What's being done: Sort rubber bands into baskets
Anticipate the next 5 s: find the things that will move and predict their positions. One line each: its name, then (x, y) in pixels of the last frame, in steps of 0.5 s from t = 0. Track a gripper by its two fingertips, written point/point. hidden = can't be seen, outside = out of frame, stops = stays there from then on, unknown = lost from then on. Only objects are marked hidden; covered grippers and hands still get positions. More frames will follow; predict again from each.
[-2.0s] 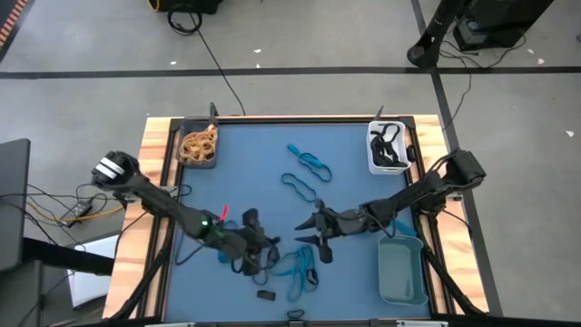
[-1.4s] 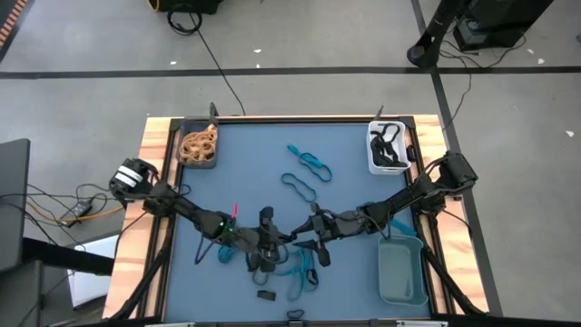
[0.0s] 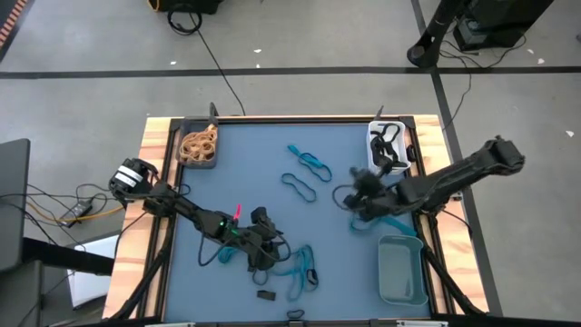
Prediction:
black rubber band: (383, 171) (385, 163) (387, 156) stops
thin black rubber band: (261, 273) (261, 273) (261, 273) (261, 273) (261, 270) (261, 269) (261, 268) (265, 265) (274, 256) (283, 248) (289, 242)
short black rubber band: (273, 253) (273, 253) (273, 253) (272, 253) (269, 251) (274, 249) (278, 249) (279, 247) (282, 243) (286, 238) (287, 235)
robot's left gripper: (284, 234)/(285, 243) (280, 234)/(282, 242) (280, 232)/(281, 240) (265, 244)/(267, 252) (264, 241)/(266, 246) (276, 243)/(276, 243) (267, 236)/(267, 239) (262, 229)/(263, 235) (275, 237)/(275, 237) (289, 232)/(289, 232) (292, 232)/(292, 232)
robot's right gripper: (352, 172)/(352, 172) (389, 151)/(391, 150) (389, 150)/(399, 145) (365, 166)/(377, 158) (351, 176)/(360, 168) (329, 195)/(334, 187) (301, 226)/(303, 217) (301, 227)/(302, 217) (301, 227)/(302, 218) (298, 232)/(298, 222) (294, 239)/(295, 221)

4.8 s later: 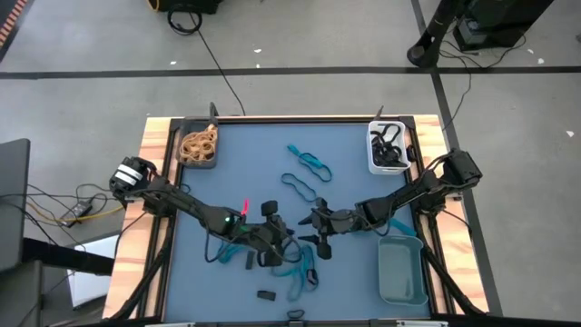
thin black rubber band: (289, 243) (290, 241) (289, 239) (304, 211) (329, 183) (369, 157) (378, 152) hidden hidden hidden hidden
short black rubber band: (288, 235) (287, 233) (290, 230) (292, 226) stops
robot's left gripper: (294, 232)/(294, 232) (287, 231)/(287, 232) (283, 234)/(283, 234) (279, 233)/(279, 233) (279, 233)/(279, 234) (280, 233)/(280, 233) (283, 233)/(284, 234) (284, 226)/(286, 233) stops
robot's right gripper: (298, 238)/(298, 224) (289, 245)/(288, 224) (287, 240)/(287, 233) (294, 218)/(295, 217) (335, 174)/(336, 173) (388, 145)/(388, 144) (404, 145)/(407, 144) (394, 150)/(407, 144) (378, 158)/(394, 149) (397, 155)/(407, 152) (397, 161)/(406, 158)

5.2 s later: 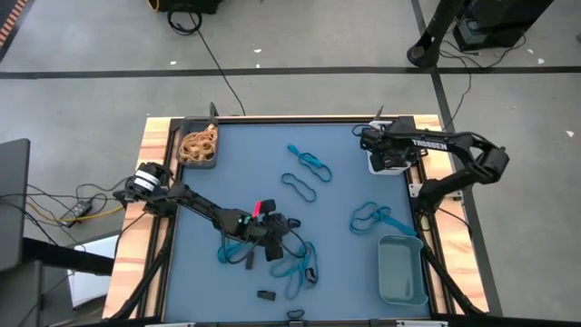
robot's left gripper: (287, 223)/(288, 230) (286, 207)/(287, 214) (286, 200)/(287, 206) stops
robot's right gripper: (398, 163)/(408, 160) (399, 163)/(408, 161) (390, 153)/(390, 153) (385, 132)/(385, 132) (395, 141)/(399, 139) (391, 146)/(400, 139) (391, 143)/(395, 141) (391, 147)/(392, 147) (387, 139)/(387, 139) (388, 135)/(388, 135) (387, 142)/(395, 138)

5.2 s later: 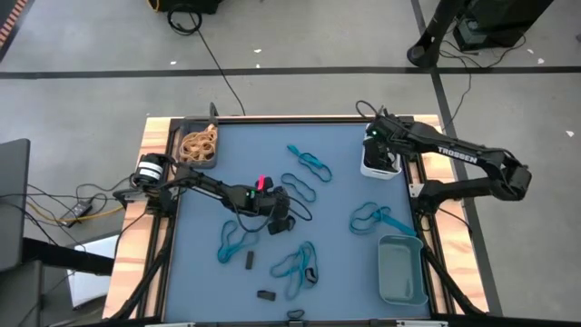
short black rubber band: hidden hidden hidden hidden (305, 225) (306, 222) (307, 220) (333, 199) (375, 167) hidden hidden
robot's left gripper: (282, 201)/(284, 207) (292, 211)/(293, 217) (288, 213)/(289, 219) (290, 217)/(290, 218) (307, 222)/(307, 222) (311, 218)/(311, 218) (313, 217)/(313, 217) (312, 224)/(312, 226) (297, 218)/(298, 226) (283, 221)/(285, 229) (284, 224)/(286, 232)
robot's right gripper: (381, 141)/(394, 136) (353, 151)/(366, 142) (345, 162)/(356, 153) (337, 181)/(344, 172) (325, 220)/(328, 208) (313, 233)/(315, 216) (310, 232)/(313, 215) (312, 223)/(312, 222) (344, 176)/(344, 175) (382, 149)/(385, 148) (381, 153)/(392, 146)

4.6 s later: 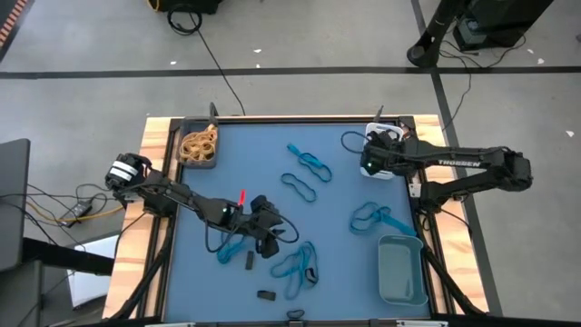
robot's left gripper: (284, 223)/(286, 230) (284, 225)/(286, 233) (280, 232)/(283, 240) (266, 241)/(269, 249) (256, 259)/(259, 266) (250, 259)/(256, 264) (248, 259)/(249, 260) (258, 255)/(258, 255) (255, 257)/(258, 261) (246, 252)/(256, 262) (257, 258)/(257, 259)
robot's right gripper: (384, 148)/(387, 146) (379, 154)/(392, 146) (354, 162)/(366, 151) (357, 166)/(362, 161) (359, 164)/(364, 159) (348, 178)/(352, 171) (346, 182)/(350, 176) (344, 186)/(348, 180) (344, 188)/(347, 182) stops

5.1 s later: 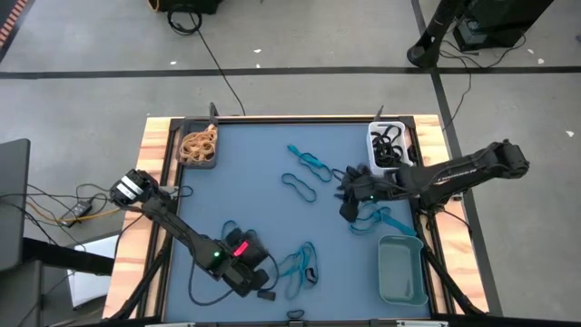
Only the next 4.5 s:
wide black rubber band: hidden (287, 240) (293, 220) (294, 218) (294, 216) (303, 197) (310, 183) hidden hidden hidden
robot's left gripper: (263, 255)/(263, 255) (290, 237)/(291, 238) (296, 216)/(296, 216) (295, 213)/(296, 213) (297, 219)/(298, 220) (288, 220)/(292, 231) (271, 232)/(276, 242) (270, 234)/(276, 244) (269, 240)/(274, 250) (267, 250)/(270, 261)
robot's right gripper: (335, 196)/(337, 190) (326, 229)/(324, 219) (308, 223)/(308, 214) (295, 220)/(295, 212) (295, 213)/(295, 213) (299, 196)/(299, 196) (334, 171)/(334, 170) (381, 154)/(381, 154) (387, 151)/(392, 149) (381, 151)/(397, 144)

